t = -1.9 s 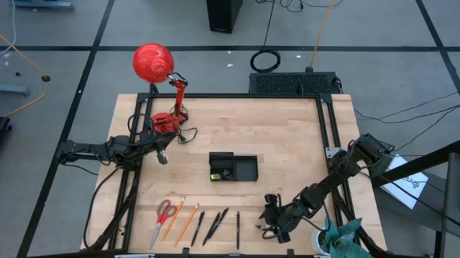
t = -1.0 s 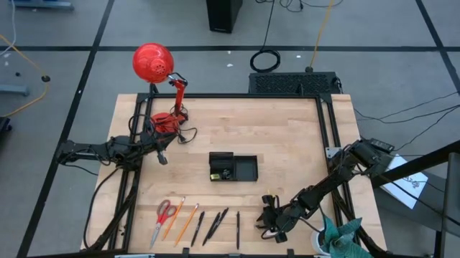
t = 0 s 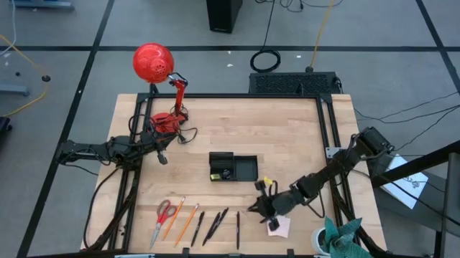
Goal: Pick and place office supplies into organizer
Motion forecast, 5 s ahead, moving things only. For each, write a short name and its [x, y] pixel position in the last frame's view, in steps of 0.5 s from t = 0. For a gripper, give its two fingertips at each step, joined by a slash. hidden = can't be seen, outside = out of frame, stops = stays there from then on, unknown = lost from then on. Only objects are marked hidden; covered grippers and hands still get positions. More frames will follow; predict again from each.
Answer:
small black binder clip: [249, 211] [238, 197] [228, 183] [222, 174] stops
robot's right gripper: [247, 209]/[247, 209] [225, 174]/[225, 174] [225, 175]/[225, 174] [224, 172]/[224, 172] [227, 171]/[227, 171] [226, 171]/[226, 171] [227, 171]/[227, 171] [227, 170]/[226, 170] [226, 172]/[226, 168] [229, 177]/[229, 177] [249, 162]/[249, 162]

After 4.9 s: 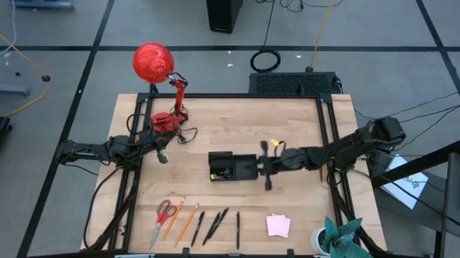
robot's left gripper: [176, 132]/[177, 134] [176, 133]/[177, 135] [182, 148]/[183, 150] [192, 171]/[192, 173] [172, 200]/[173, 202] [174, 194]/[175, 195] [183, 195]/[186, 198] [180, 198]/[189, 205] [177, 202]/[185, 209] stops
robot's right gripper: [244, 167]/[244, 167] [265, 152]/[265, 152] [268, 149]/[268, 149] [268, 145]/[268, 145] stops

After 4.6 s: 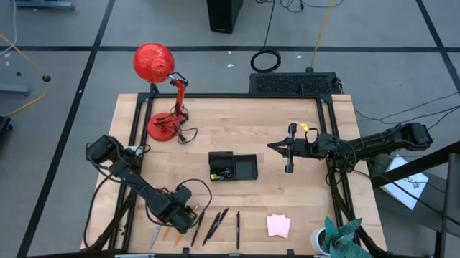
orange pencil: [174, 219] hidden hidden hidden hidden hidden hidden [228, 159] [225, 155] [227, 157] [229, 157]
robot's left gripper: [178, 202]/[186, 209] [179, 201]/[186, 208] [182, 202]/[185, 204] [188, 199]/[189, 200] [200, 191]/[200, 192] [217, 180]/[218, 180] [237, 170]/[237, 171] [238, 157]/[238, 157] [233, 151]/[233, 151] [237, 150]/[237, 151] [237, 153]/[237, 153]

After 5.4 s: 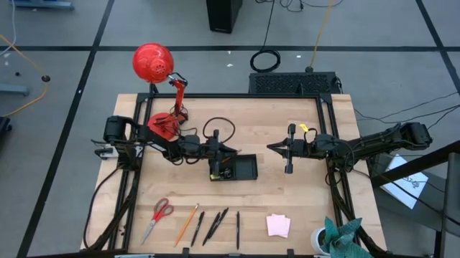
red-handled scissors: [158, 218] [158, 218] [158, 218] [158, 218] [158, 218] [158, 218] [158, 218] [158, 218] [157, 216] [154, 211] [153, 210]
robot's left gripper: [237, 152]/[237, 154] [237, 147]/[238, 152] [229, 151]/[230, 157] [208, 181]/[209, 187] [197, 206]/[199, 211] [193, 209]/[195, 213] [193, 207]/[196, 212] [186, 203]/[189, 208] [188, 204]/[190, 209] [189, 206]/[189, 207] [199, 206]/[199, 206]

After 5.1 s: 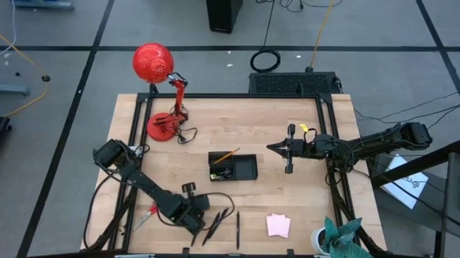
orange pencil: hidden hidden [226, 172] [230, 152] [225, 154] [226, 156] [228, 158] stops
robot's left gripper: [202, 203]/[202, 204] [221, 190]/[221, 191] [236, 169]/[236, 170] [241, 149]/[241, 151] [233, 149]/[233, 150] [234, 150]/[234, 152] [237, 156]/[237, 157] [237, 160]/[237, 162] [237, 152]/[237, 158] [211, 153]/[212, 159] [200, 192]/[201, 197]

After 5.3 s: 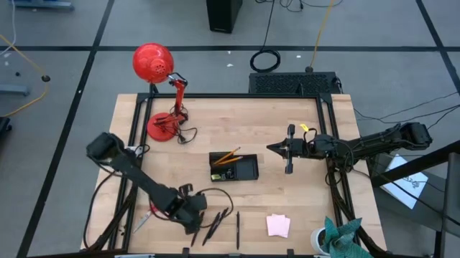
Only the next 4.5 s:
black pen: [198, 229] [198, 229] hidden [198, 229] hidden hidden hidden hidden hidden [230, 154]
robot's left gripper: [199, 207]/[199, 212] [196, 217]/[198, 222] [202, 229]/[204, 234] [198, 217]/[201, 221] [200, 216]/[203, 220] [199, 216]/[201, 220] [205, 211]/[206, 213] [218, 186]/[219, 187] [239, 180]/[239, 182] [245, 157]/[245, 158]

